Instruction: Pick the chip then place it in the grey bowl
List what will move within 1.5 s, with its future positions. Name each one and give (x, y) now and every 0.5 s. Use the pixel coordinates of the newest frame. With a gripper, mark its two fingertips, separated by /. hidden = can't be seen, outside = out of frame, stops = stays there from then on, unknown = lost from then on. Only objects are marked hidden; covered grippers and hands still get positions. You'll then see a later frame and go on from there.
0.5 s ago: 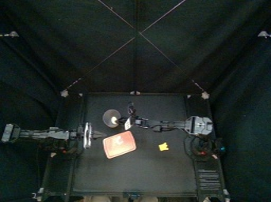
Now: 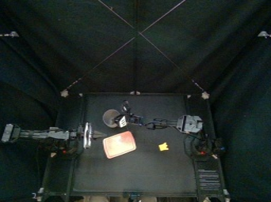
right gripper: (113, 122)/(113, 120) (118, 122)/(119, 117) (136, 131)/(136, 130) (145, 137)/(145, 137)

